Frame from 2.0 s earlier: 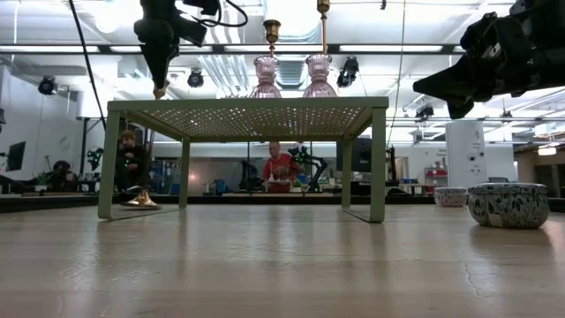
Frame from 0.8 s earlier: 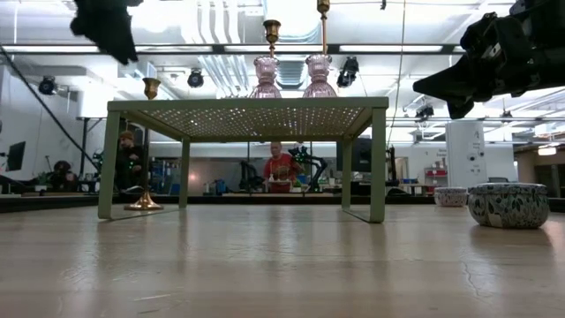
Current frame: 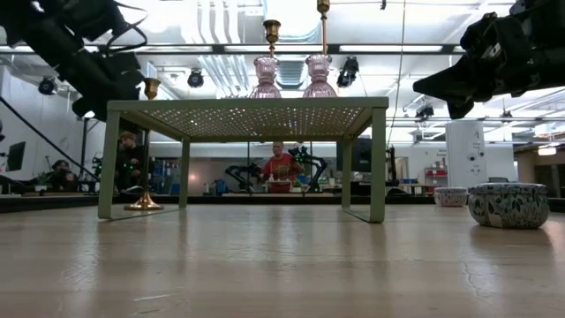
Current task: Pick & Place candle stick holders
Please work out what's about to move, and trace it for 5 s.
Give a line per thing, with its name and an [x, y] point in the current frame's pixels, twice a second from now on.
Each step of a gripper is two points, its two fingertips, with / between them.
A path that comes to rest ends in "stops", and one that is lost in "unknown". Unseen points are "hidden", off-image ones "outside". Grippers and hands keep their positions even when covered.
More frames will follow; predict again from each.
tall brass candlestick: [147, 145] [147, 145] [156, 112] [176, 51] [194, 54] [213, 56] [218, 57] stops
robot's left gripper: [141, 126]/[151, 123] [146, 120]/[156, 118] [159, 81]/[161, 81] [169, 11]/[170, 10] [201, 18]/[201, 17] [219, 22]/[220, 21] [226, 20]/[227, 19] [227, 26]/[227, 25] [227, 29]/[228, 27] [224, 33]/[226, 29] [209, 47]/[213, 40]

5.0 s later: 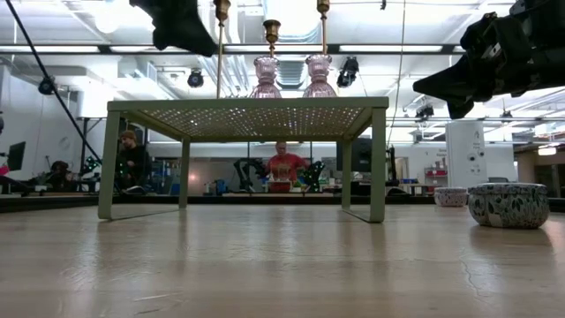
pink glass candle holder: hidden hidden hidden hidden hidden hidden hidden [25, 116] [133, 37] [191, 64] [201, 83]
robot's left gripper: [209, 47]/[213, 40] [165, 56]/[166, 43] outside outside outside outside outside outside outside [186, 34]/[185, 34] [200, 63]/[199, 63]

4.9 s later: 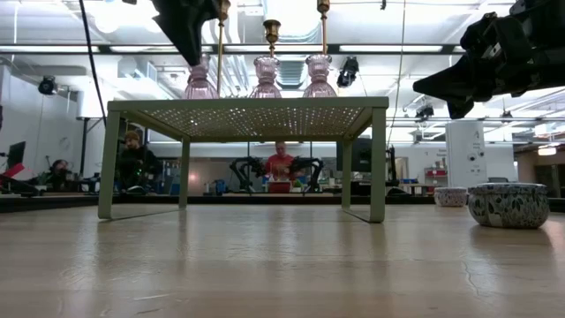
pink glass candle holder: [200, 83] [206, 85] [209, 81] [210, 81] [212, 81] [211, 81] [209, 82] [203, 84] [195, 85] stops
robot's left gripper: [198, 59]/[197, 59] [206, 63]/[204, 63] [208, 55]/[206, 55] [210, 55]/[207, 55] [210, 55]/[208, 54] [210, 55]/[208, 55] [208, 55]/[206, 55] [210, 56]/[206, 55] [196, 60]/[191, 59] [201, 52]/[197, 51] [184, 40]/[183, 39]

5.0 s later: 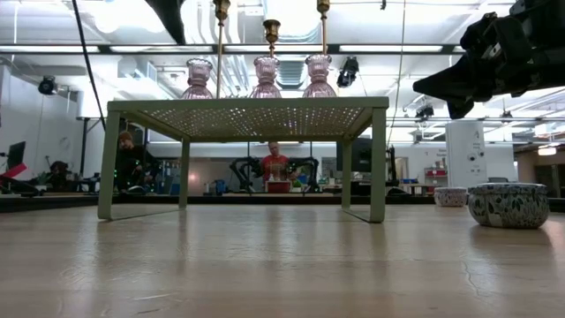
pink glass candle holder: [198, 86] [198, 86] [200, 86] [210, 86] stops
robot's left gripper: [184, 40]/[183, 39] [174, 83]/[173, 86] [191, 77]/[191, 78] [192, 75]/[191, 77] [156, 50]/[152, 47] [88, 9]/outside outside outside outside [67, 22]/[65, 20] [75, 4]/[74, 4]

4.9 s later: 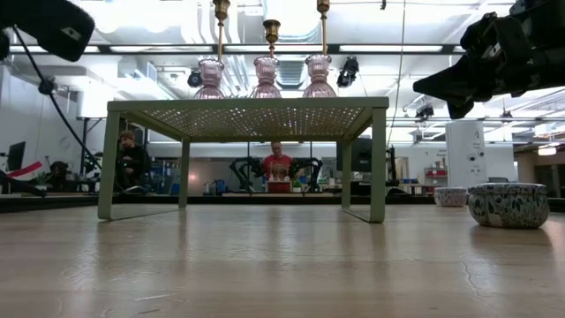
robot's left gripper: outside [73, 22]/[73, 22] [71, 39]/[71, 39] [73, 51]/[73, 51] [82, 68]/[82, 68] [84, 71]/[82, 70] [78, 70]/[77, 69] stops
robot's right gripper: [413, 86]/[413, 86] [413, 86]/[413, 86] [413, 86]/[413, 87] [414, 95]/[414, 95] [414, 95]/[414, 95] [412, 76]/[412, 76] [422, 23]/[422, 23] [415, 36]/[415, 37] [476, 81]/[476, 81] [493, 115]/[485, 125] [516, 150]/[491, 162]

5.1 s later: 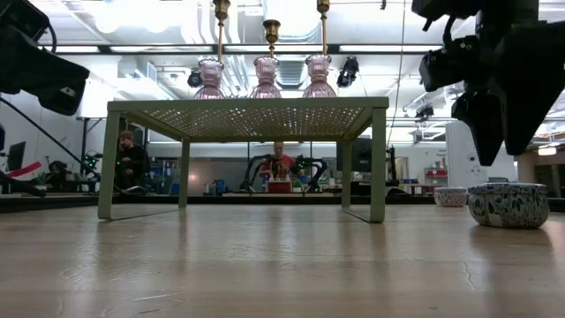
green floral ceramic candle holder: [508, 206] [508, 206] [508, 206] [505, 201] [500, 196] [494, 193] [483, 201] [474, 207] [473, 208] [466, 194] [432, 129]
robot's right gripper: [513, 155]/[487, 166] [528, 174]/[491, 180] [543, 200]/[496, 199] [540, 217]/[499, 212] [533, 214]/[495, 210] [529, 193]/[491, 197] [552, 212]/[509, 213] [510, 200]/[465, 204] [482, 197]/[447, 199] [479, 209]/[450, 208] [485, 198]/[455, 203]

